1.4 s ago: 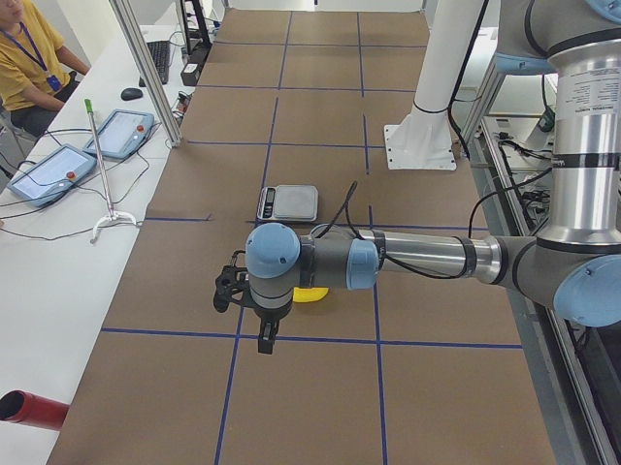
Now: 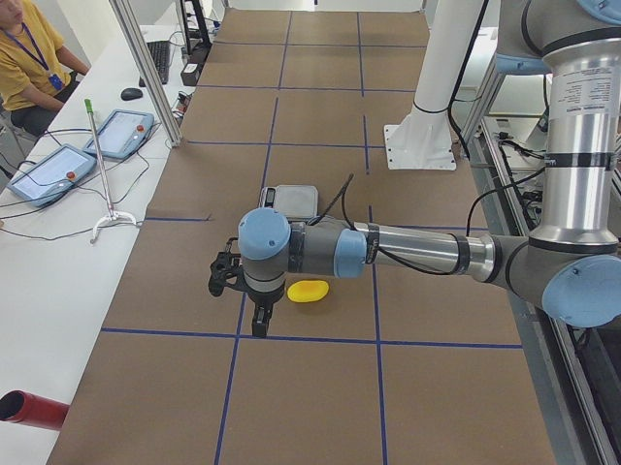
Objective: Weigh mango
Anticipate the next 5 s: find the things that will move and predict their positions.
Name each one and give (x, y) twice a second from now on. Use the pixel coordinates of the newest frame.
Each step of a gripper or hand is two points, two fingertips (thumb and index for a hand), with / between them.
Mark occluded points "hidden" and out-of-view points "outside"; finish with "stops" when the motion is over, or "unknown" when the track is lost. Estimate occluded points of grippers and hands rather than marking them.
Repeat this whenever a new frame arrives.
yellow mango: (308, 291) (308, 291) (308, 291) (308, 291) (299, 260) (290, 227) (286, 203) (290, 194) stops
black robot gripper: (259, 336)/(263, 322) (274, 324)/(277, 308) (289, 312)/(291, 295) (304, 305)/(304, 287) (298, 273)/(298, 256) (291, 238)/(291, 223) (287, 213)/(287, 199) (290, 201)/(290, 189) (276, 199)/(277, 186) (246, 235)/(249, 223) (237, 345)/(245, 339)
human hand on the left: (67, 105)/(66, 111) (67, 106)/(65, 113) (66, 108)/(64, 114) (55, 117)/(51, 125) (37, 130)/(35, 139) (19, 143)/(20, 151) (8, 152)/(9, 160) (6, 155)/(5, 164) (8, 150)/(7, 157) (7, 149)/(6, 156) outside
human hand on the right: (86, 73)/(91, 77) (86, 73)/(91, 77) (86, 73)/(91, 77) (86, 73)/(91, 77) (77, 73)/(82, 78) (67, 74)/(72, 79) (59, 76)/(64, 82) stops

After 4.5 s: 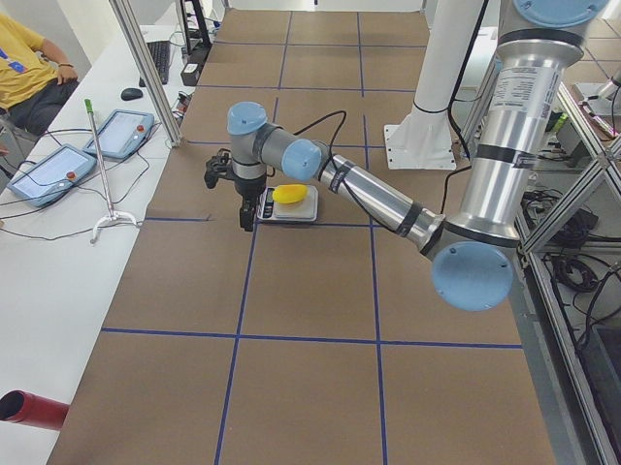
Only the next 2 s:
black robot gripper: (246, 231)/(249, 218) (237, 340)/(245, 335) (236, 368)/(244, 362) (236, 385)/(244, 378) (237, 395)/(244, 387)

